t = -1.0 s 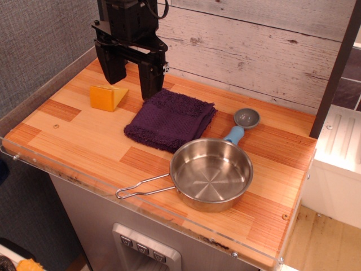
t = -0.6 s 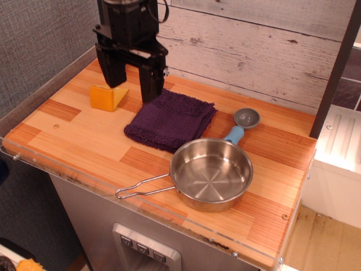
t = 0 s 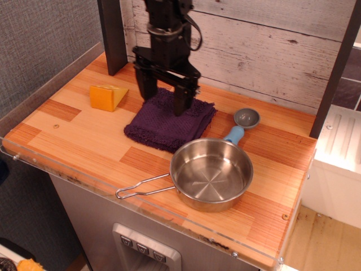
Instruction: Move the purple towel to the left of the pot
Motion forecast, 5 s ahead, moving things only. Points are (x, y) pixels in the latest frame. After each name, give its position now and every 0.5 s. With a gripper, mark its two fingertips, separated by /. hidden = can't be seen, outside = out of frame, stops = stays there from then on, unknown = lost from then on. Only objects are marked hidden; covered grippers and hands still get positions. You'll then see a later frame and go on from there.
purple towel: (170, 120) (170, 120) (170, 120) (170, 120) (170, 120) (170, 120) (169, 124) (140, 149) (120, 155) stops
black robot gripper: (150, 98)/(180, 113) (166, 94)/(197, 111) (161, 104)/(192, 120) (154, 108)/(184, 124) (150, 105)/(179, 121) (151, 111)/(178, 128) (150, 115)/(174, 133) (123, 135)/(143, 158) (92, 152)/(112, 176) (96, 127)/(117, 150) (91, 93)/(118, 119)

